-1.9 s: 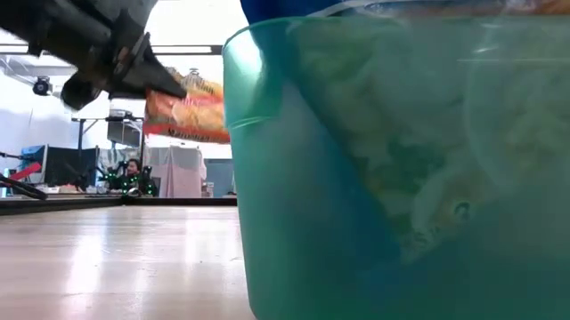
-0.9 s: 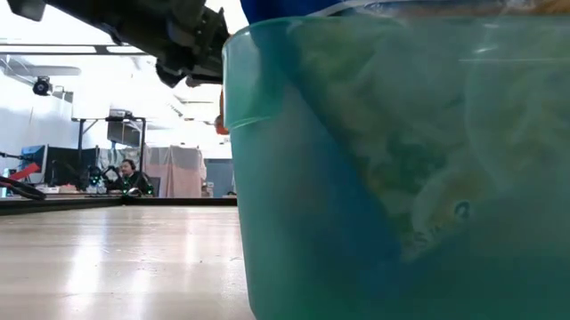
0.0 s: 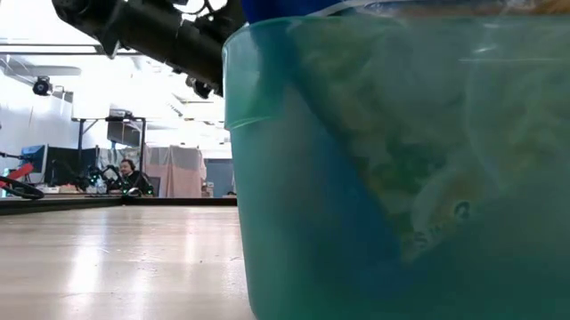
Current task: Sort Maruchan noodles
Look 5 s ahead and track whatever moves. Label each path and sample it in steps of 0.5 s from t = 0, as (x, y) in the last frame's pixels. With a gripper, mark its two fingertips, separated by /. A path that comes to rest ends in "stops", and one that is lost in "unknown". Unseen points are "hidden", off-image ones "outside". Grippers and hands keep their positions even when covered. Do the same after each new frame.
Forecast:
black robot gripper: (305, 107)/(298, 109) (314, 117)/(308, 120) (324, 127)/(318, 130) (328, 153)/(322, 155) (330, 173)/(316, 174) (331, 163)/(308, 165) (316, 136)/(293, 139) (279, 105)/(257, 109) (260, 91)/(239, 96) (247, 81)/(227, 86) (240, 76)/(219, 81)

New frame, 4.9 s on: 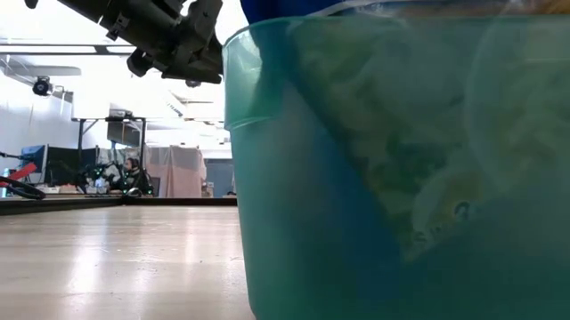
black robot gripper: (240, 76)/(219, 81) (240, 76)/(219, 81) (240, 76)/(219, 81) (239, 77)/(218, 83) (238, 78)/(217, 84) (235, 82)/(215, 87) stops

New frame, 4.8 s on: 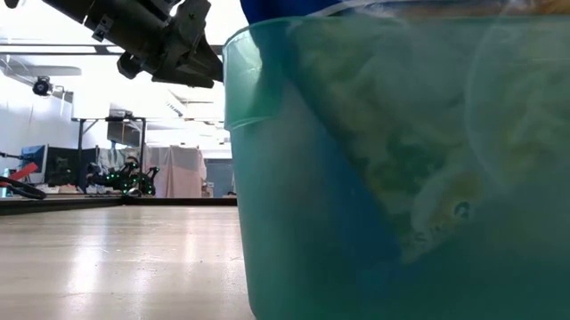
black robot gripper: (232, 82)/(212, 86) (232, 82)/(212, 87) (232, 83)/(212, 87) (231, 84)/(211, 88) (229, 87)/(210, 91) (229, 89)/(209, 93) (228, 90)/(209, 95) (227, 93)/(209, 97) (226, 95)/(208, 99) stops

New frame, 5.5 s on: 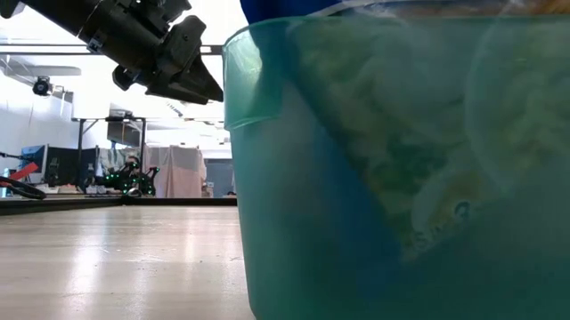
black robot gripper: (225, 100)/(207, 102) (224, 100)/(207, 102) (224, 100)/(207, 102) (224, 100)/(207, 102) (225, 98)/(207, 102) (228, 91)/(209, 95) (244, 80)/(225, 85) (269, 70)/(248, 76) (314, 63)/(294, 69) (338, 60)/(321, 67) (358, 58)/(344, 66)

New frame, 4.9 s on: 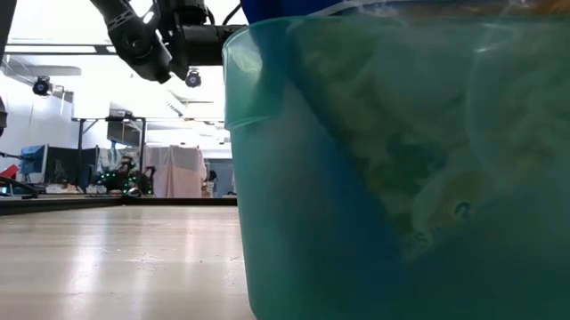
black robot gripper: (358, 59)/(344, 66) (358, 58)/(344, 65) (360, 60)/(346, 67) (361, 60)/(346, 68) (361, 60)/(346, 68) (361, 62)/(347, 70) (363, 73)/(349, 80) (362, 88)/(349, 94) (349, 108)/(330, 113) (322, 117)/(300, 122) (321, 117)/(298, 122)

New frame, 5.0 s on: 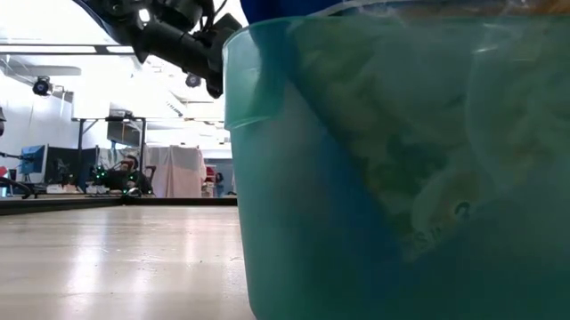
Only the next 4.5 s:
black robot gripper: (321, 117)/(298, 122) (318, 134)/(296, 137) (316, 151)/(294, 153) (325, 158)/(303, 160) (334, 165)/(312, 167) (313, 164)/(287, 164) (297, 184)/(265, 184) (289, 190)/(253, 190) (278, 174)/(243, 175) (268, 152)/(232, 156)

